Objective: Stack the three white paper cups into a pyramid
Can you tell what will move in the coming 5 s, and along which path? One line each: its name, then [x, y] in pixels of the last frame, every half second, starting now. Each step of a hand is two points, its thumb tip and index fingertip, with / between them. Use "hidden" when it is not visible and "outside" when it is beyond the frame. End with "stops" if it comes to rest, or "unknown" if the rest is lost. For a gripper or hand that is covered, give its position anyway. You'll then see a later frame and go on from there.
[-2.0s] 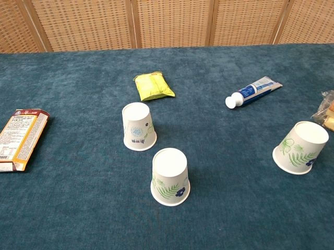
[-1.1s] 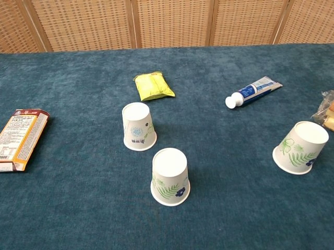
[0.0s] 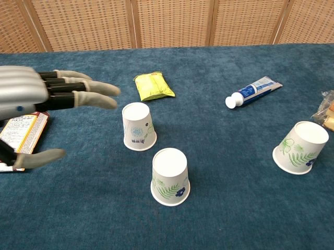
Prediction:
white paper cup with green fern print: [170, 177] [170, 177] [170, 177] [168, 175] [171, 160] [180, 135] [179, 127] stops
left robot hand: [64, 153]/[115, 105] [127, 182]/[178, 139] [148, 192]/[196, 152] [153, 184]/[189, 165] [164, 165]/[188, 153] [176, 138]/[196, 127] [175, 127]/[199, 108] [164, 121]/[199, 86] [125, 114]/[162, 78] [122, 129]/[154, 97] [122, 132]/[150, 106]

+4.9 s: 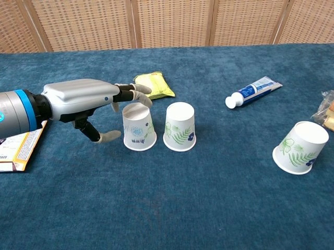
white paper cup with blue dandelion print: [139, 127] [139, 128] [142, 124] [146, 127] [146, 130] stops
left robot hand: [120, 133]/[150, 106] [129, 126]/[151, 108] [131, 121]/[152, 102] [137, 125]/[157, 106] [138, 128]/[158, 109] [134, 128]/[155, 110] [133, 126]/[155, 106] [130, 123]/[158, 87] [103, 97]/[137, 51] [19, 62]/[55, 14] outside

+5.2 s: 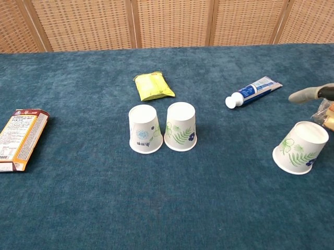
white paper cup with green fern print: [301, 148] [301, 148] [301, 148] [302, 148] [306, 150] [306, 151] [310, 152] [309, 145] [294, 125] [264, 102] [236, 92]
right robot hand: [333, 147]/[290, 99] [318, 159]/[274, 111] [310, 158]/[270, 115] [306, 153]/[279, 128] [306, 151]/[291, 142] [307, 149]/[293, 140] [306, 150]/[292, 142] [302, 141]/[290, 136] [288, 119]/[276, 114] [259, 94]/[246, 90] [229, 84]/[216, 81]

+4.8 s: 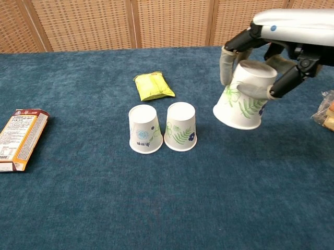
white paper cup with green fern print: [245, 95] [223, 88] [197, 84] [176, 85] [164, 87] [156, 89] [158, 93] [159, 94] [161, 94] [163, 94] [164, 95]
right robot hand: [239, 87]/[225, 84] [215, 80]/[203, 78] [187, 76]/[175, 75] [164, 78]/[154, 77] [151, 80]/[141, 79] [140, 83]/[132, 82] [142, 89]/[134, 87] [144, 90]/[135, 89] [147, 90]/[135, 87] [150, 91]/[135, 86] [151, 93]/[134, 87]

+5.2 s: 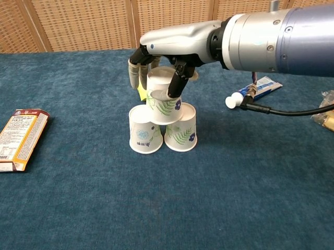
right robot hand: [152, 94]/[135, 87] [156, 95]/[135, 86] [158, 97]/[135, 86] [156, 96]/[134, 85] [154, 100]/[129, 86] [160, 103]/[125, 76] [163, 104]/[126, 73] [164, 103]/[127, 72] [163, 96]/[131, 64] [185, 79]/[156, 51] [228, 71]/[197, 44]

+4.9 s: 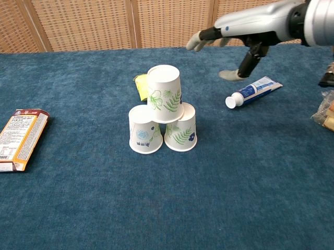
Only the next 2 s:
right robot hand: [220, 74]/[188, 48] [258, 59]/[230, 29] [297, 45]/[273, 8] outside outside

